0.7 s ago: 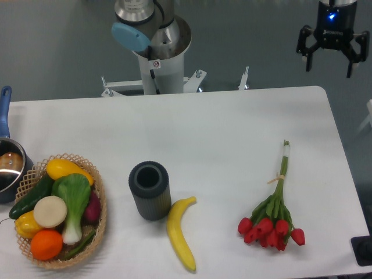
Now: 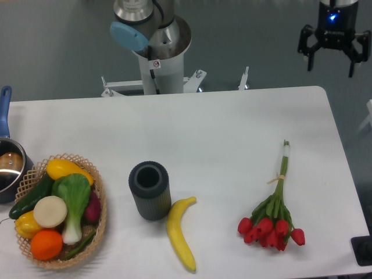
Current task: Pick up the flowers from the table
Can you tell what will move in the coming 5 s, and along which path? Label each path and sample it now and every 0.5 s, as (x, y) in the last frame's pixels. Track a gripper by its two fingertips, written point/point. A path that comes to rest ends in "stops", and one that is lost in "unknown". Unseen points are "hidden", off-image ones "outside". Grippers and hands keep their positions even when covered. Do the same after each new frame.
gripper: (350, 73)/(312, 68) (340, 92)/(301, 88) (331, 108)/(293, 106) (311, 142)/(276, 135) (313, 166)/(279, 157) (308, 183)/(276, 174) (300, 196)/(269, 186) (297, 199)/(267, 188) (291, 201)/(267, 192) (285, 199)/(272, 195) (284, 199)/(276, 196)

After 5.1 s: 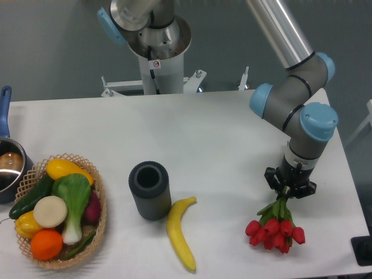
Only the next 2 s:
bouquet of red tulips: (277, 212) (288, 213) (285, 211) (282, 205) (285, 191)
gripper: (285, 199)/(277, 196) (298, 195)/(289, 193) (289, 195)/(279, 192) (284, 187)/(272, 184) (282, 179)/(270, 176)

